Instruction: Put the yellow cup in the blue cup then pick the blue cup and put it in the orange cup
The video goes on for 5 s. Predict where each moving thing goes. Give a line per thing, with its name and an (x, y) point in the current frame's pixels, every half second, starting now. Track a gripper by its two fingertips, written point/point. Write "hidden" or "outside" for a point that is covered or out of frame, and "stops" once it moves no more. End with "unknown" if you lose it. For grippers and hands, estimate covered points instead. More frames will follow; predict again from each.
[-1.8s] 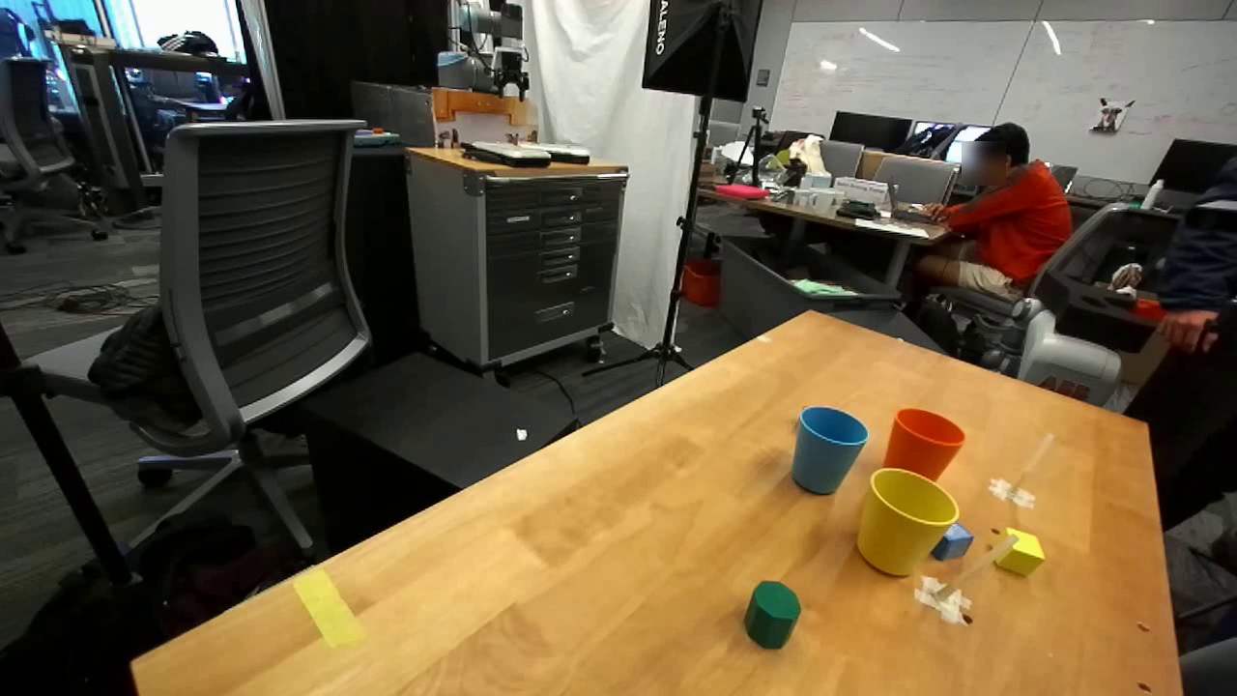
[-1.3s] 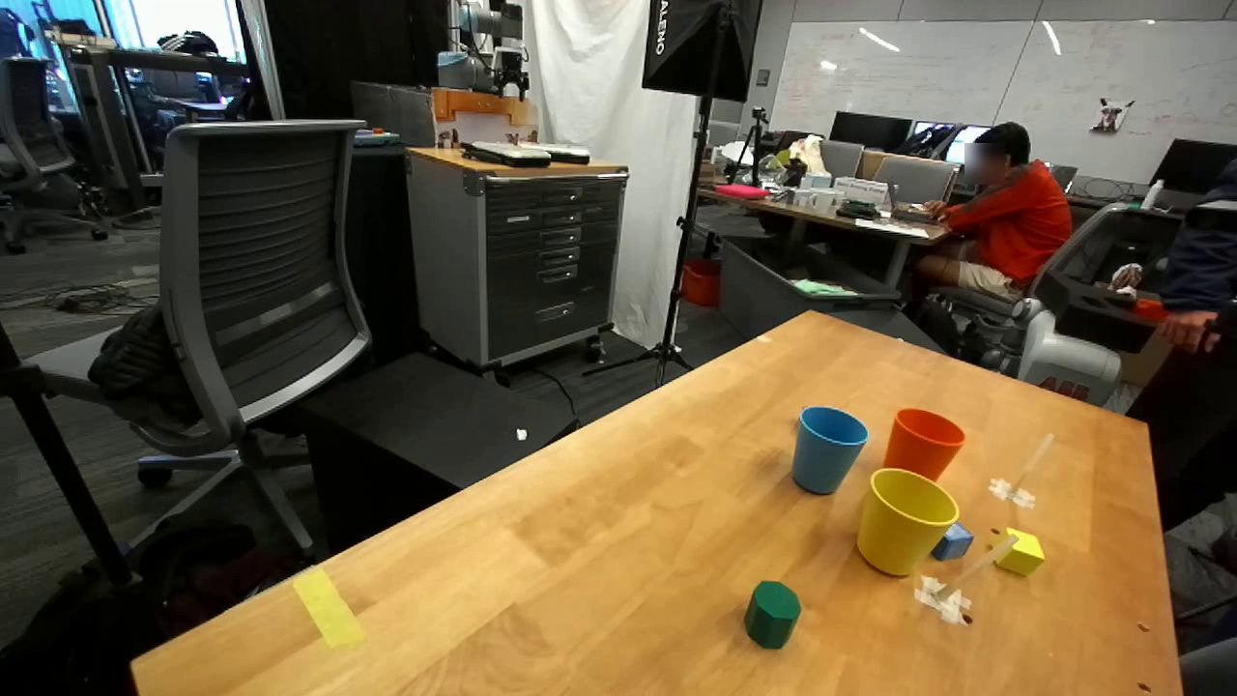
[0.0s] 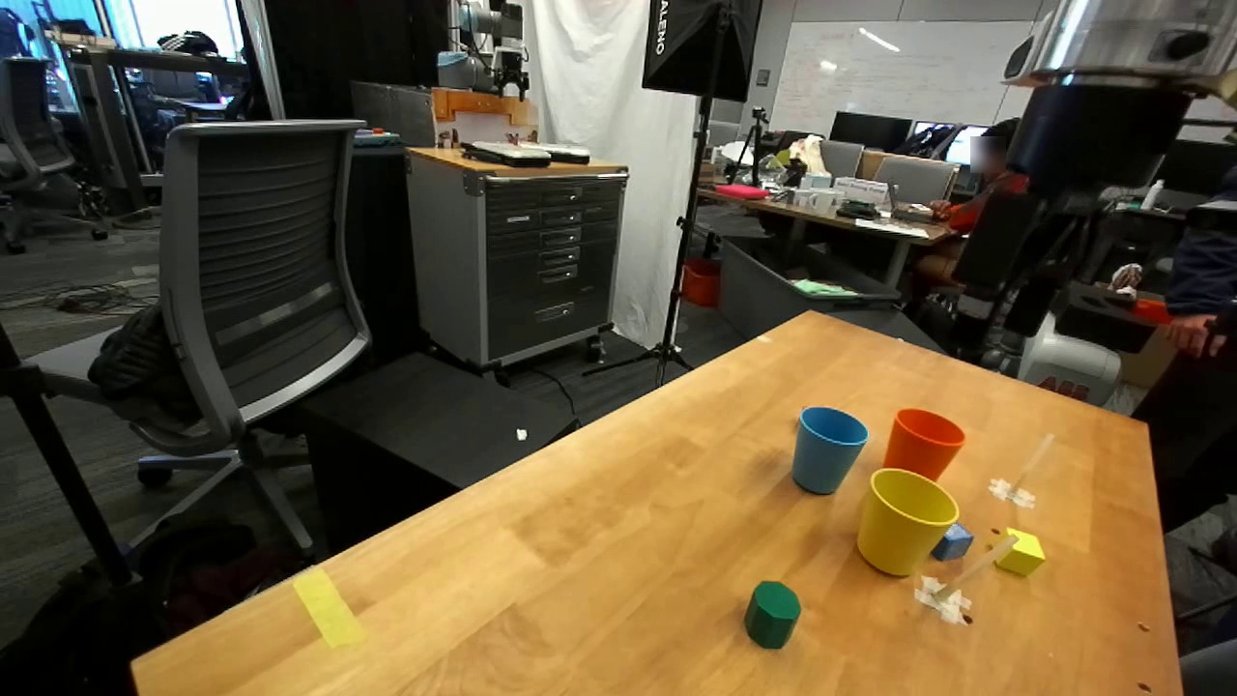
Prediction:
yellow cup: (904, 522) (904, 522) (904, 522) (904, 522) (904, 522) (904, 522) (904, 522) (900, 521) (899, 518) (907, 496) (919, 435)
gripper: (1017, 330)/(966, 347) (975, 373)/(922, 394) (949, 416)/(896, 441) (939, 448)/(885, 475) (927, 469)/(872, 497) (912, 490)/(858, 523) (896, 509)/(852, 538) (881, 519)/(870, 526) (878, 517)/(875, 519) (885, 501)/(882, 503) (903, 429)/(900, 430)

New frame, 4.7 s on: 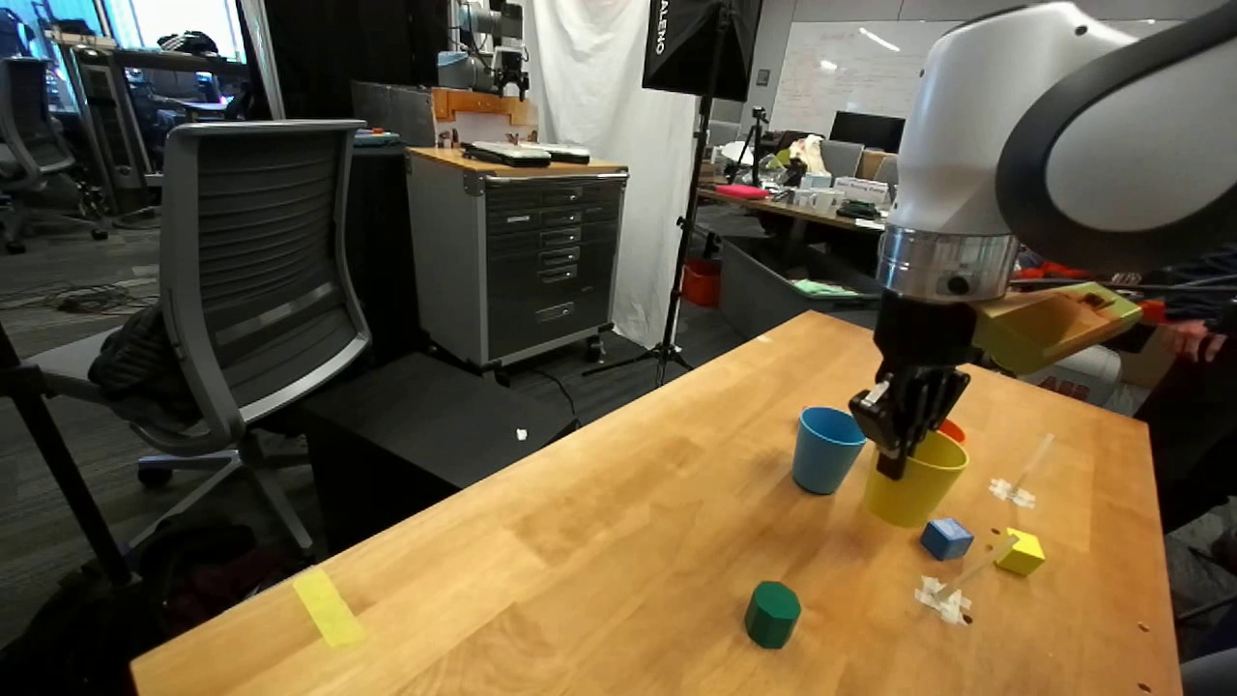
yellow cup: (914, 476) (923, 400) (912, 349) (882, 351) (860, 362) (852, 380) (852, 398) (852, 408) (841, 435) stops
gripper: (893, 473)/(889, 475) (905, 389)/(901, 390) (889, 332)/(885, 333) (858, 337)/(854, 337) (836, 349)/(832, 349) (830, 369)/(826, 370) (831, 387)/(827, 387) (831, 395)/(827, 396) (833, 412)/(821, 413) (851, 405)/(798, 411) (856, 399)/(786, 405)

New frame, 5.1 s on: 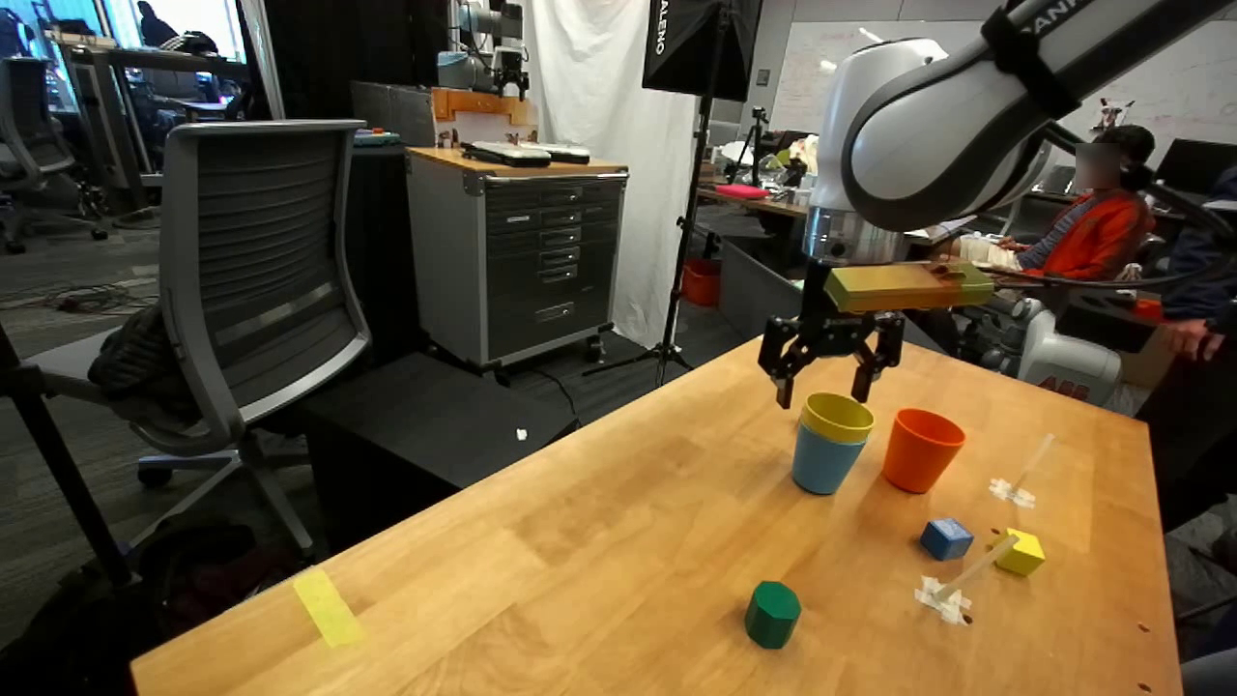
yellow cup: (833, 433) (833, 433) (833, 433) (840, 436) (854, 438) (852, 426) (854, 380) (898, 326) (959, 312) (987, 332) (981, 354)
blue cup: (829, 450) (829, 450) (829, 450) (836, 451) (850, 454) (847, 441) (846, 395) (887, 343) (947, 330) (978, 350) (973, 371)
gripper: (856, 399)/(787, 406) (858, 413)/(788, 421) (858, 426)/(792, 435) (839, 437)/(812, 440) (830, 439)/(824, 440) (829, 431)/(823, 432) (820, 377)/(814, 377) (861, 319)/(855, 319) (930, 301)/(924, 301) (957, 328)/(951, 328) (954, 352)/(947, 352)

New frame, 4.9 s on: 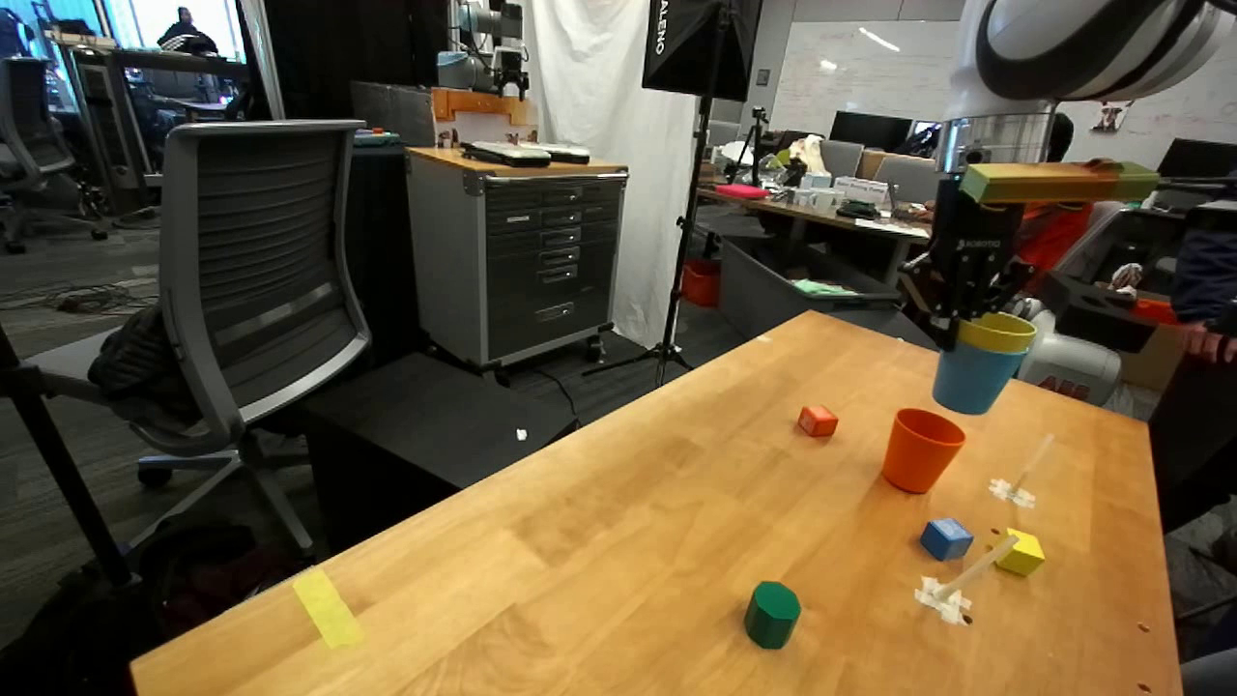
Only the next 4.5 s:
yellow cup: (984, 352) (960, 365) (953, 381) (951, 388) (945, 406) (941, 414) (936, 422) stops
blue cup: (976, 369) (953, 382) (945, 398) (943, 405) (939, 421) (935, 429) stops
gripper: (955, 350)/(948, 350) (932, 359)/(926, 359) (927, 376)/(921, 376) (923, 384)/(917, 384) (922, 402)/(915, 402) (918, 409)/(911, 409) (935, 405)/(891, 406) (947, 376)/(878, 378) (964, 339)/(906, 344) (1004, 348)/(962, 364)

